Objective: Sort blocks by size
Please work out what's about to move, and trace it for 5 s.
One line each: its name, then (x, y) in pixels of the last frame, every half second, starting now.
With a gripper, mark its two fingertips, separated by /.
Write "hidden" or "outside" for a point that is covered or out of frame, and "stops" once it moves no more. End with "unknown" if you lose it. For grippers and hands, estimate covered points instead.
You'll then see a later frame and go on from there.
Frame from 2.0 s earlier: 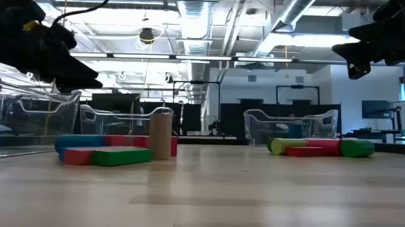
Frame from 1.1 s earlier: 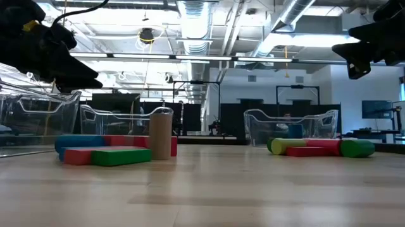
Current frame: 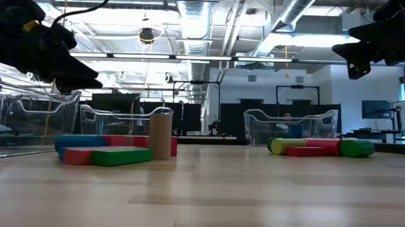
robot's right gripper: (348, 35)/(331, 50) (348, 35)/(331, 50) (348, 35)/(331, 50) (348, 35)/(331, 50) (348, 35)/(331, 50) (348, 35)/(331, 50) (348, 35)/(331, 50) (348, 35)/(331, 50) (348, 35)/(331, 50) (348, 35)/(331, 50) (348, 25)/(330, 42)

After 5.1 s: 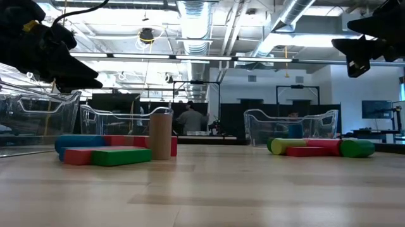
robot's left gripper: (100, 89)/(96, 81) (100, 89)/(96, 81) (100, 89)/(96, 81) (100, 88)/(96, 80) (101, 85)/(97, 77) (105, 76)/(101, 68) (105, 75)/(102, 67) (104, 78)/(100, 70) (103, 81)/(99, 73) (102, 83)/(98, 75) (102, 84)/(98, 76)
robot's right gripper: (348, 25)/(330, 42) (344, 25)/(328, 42) (342, 28)/(327, 45) (342, 32)/(327, 48) (340, 15)/(326, 32) outside outside (294, 86)/(293, 86) (295, 114)/(294, 111) (295, 132)/(293, 128) (296, 133)/(295, 130)

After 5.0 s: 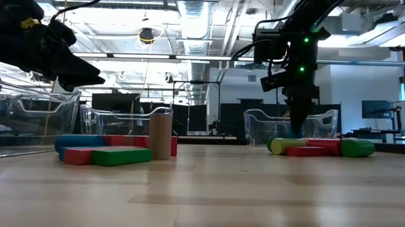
blue cylinder: (296, 137) (297, 137) (298, 137) (289, 130) (254, 96) (213, 43) (201, 13) (203, 12) (204, 30) (203, 25) (203, 26)
green cylinder: (280, 145) (280, 145) (280, 145) (277, 145) (264, 145) (244, 144) (229, 144) (229, 144) (242, 144) (257, 145) (256, 144)
green cylinder: (358, 148) (360, 148) (362, 148) (365, 148) stops
red cylinder: (324, 147) (326, 147) (328, 147) (331, 148) stops
robot's left gripper: (102, 84)/(98, 76) (102, 84)/(98, 77) (102, 84)/(98, 77) (102, 84)/(98, 77) (107, 72)/(104, 64) (129, 42)/(120, 31) (178, 32)/(167, 15) (209, 33)/(196, 11) (210, 37)/(195, 13) (209, 42)/(200, 26) (205, 44)/(198, 33)
robot's right gripper: (296, 133)/(295, 130) (298, 133)/(297, 130) (299, 133)/(298, 131) (293, 127)/(292, 125) (257, 93)/(256, 94) (213, 24)/(212, 30) outside/(203, 6) (213, 1)/(207, 8) (215, 18)/(210, 22) (211, 15)/(207, 19) (212, 16)/(207, 20)

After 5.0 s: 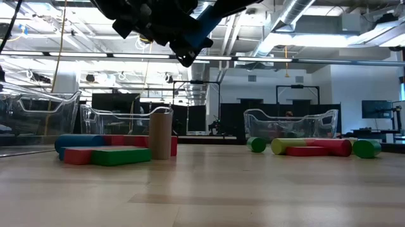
blue cylinder: (203, 26) (158, 34) (80, 55) (13, 107) (8, 127) (1, 138) (0, 141) (5, 140) (12, 140) (17, 139) (19, 139)
green cylinder: (256, 144) (242, 144) (230, 144) (228, 144) (235, 144) (246, 144) (256, 145) (250, 145) (245, 144) (242, 144) (250, 145)
robot's left gripper: (205, 44)/(198, 33) (164, 47)/(156, 38) (69, 70)/(58, 63) (2, 119)/outside (2, 128)/outside (15, 115)/outside (62, 72)/(43, 60) (125, 89)/(112, 85) (137, 122)/(124, 121) (143, 145)/(133, 144) (140, 146)/(131, 146)
robot's right gripper: (212, 16)/(207, 20) (220, 25)/(216, 27) (232, 45)/(225, 48) (229, 57)/(224, 60) (228, 57)/(224, 61) (222, 75)/(218, 78) (218, 90)/(214, 90) (232, 97)/(226, 98) (251, 105)/(243, 105) (282, 113)/(271, 110) (281, 112)/(270, 110)

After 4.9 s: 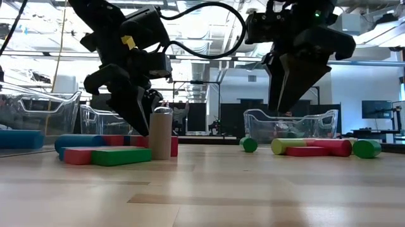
natural wood arch block: hidden hidden hidden hidden hidden hidden (153, 144) (161, 131) (169, 96) (168, 49) (172, 30)
green cylinder: (249, 144) (256, 145) (254, 145) (247, 144) (242, 144) (239, 144) (244, 144) (241, 144) (240, 144) (238, 144) (242, 144)
red arch block: (156, 146) (156, 146) (156, 146) (156, 146) (156, 146) (165, 147) (180, 147) stops
robot's left gripper: (140, 146)/(131, 146) (139, 147)/(130, 147) (135, 147)/(126, 148) (136, 129)/(124, 127) (154, 118)/(141, 117) (152, 144)/(141, 145) (142, 148)/(134, 150) (151, 146)/(144, 147) (164, 82)/(156, 77) (160, 45)/(149, 35) (165, 30)/(154, 19)
robot's right gripper: (281, 112)/(270, 110) (281, 112)/(270, 110) (281, 112)/(270, 110) (283, 113)/(272, 110) (279, 112)/(269, 109) (278, 111)/(268, 109) (278, 111)/(268, 109) (276, 110)/(267, 108) (237, 91)/(233, 86) (193, 34)/(190, 26) (184, 22)/(183, 15)

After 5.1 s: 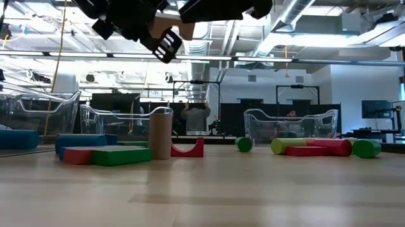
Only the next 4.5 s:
natural wood arch block: (173, 28) (172, 21) (172, 17) (172, 14) (172, 15) (182, 32) (209, 52) (242, 67) (271, 91) (285, 113)
robot's left gripper: (166, 27)/(155, 16) (166, 22)/(154, 10) (166, 18)/(154, 6) (166, 15)/(154, 3) (168, 15)/(155, 2) (175, 35)/(156, 14) (160, 49)/(144, 32) (142, 57)/(123, 41) (127, 71)/(104, 56) (125, 72)/(100, 58)
robot's right gripper: (183, 21)/(181, 15) (182, 21)/(180, 17) (182, 24)/(180, 20) (181, 23)/(179, 20) (181, 22)/(179, 19) (191, 38)/(189, 36) (222, 79)/(220, 73) (247, 69)/(247, 66) (278, 90)/(281, 86) (293, 117)/(297, 115)

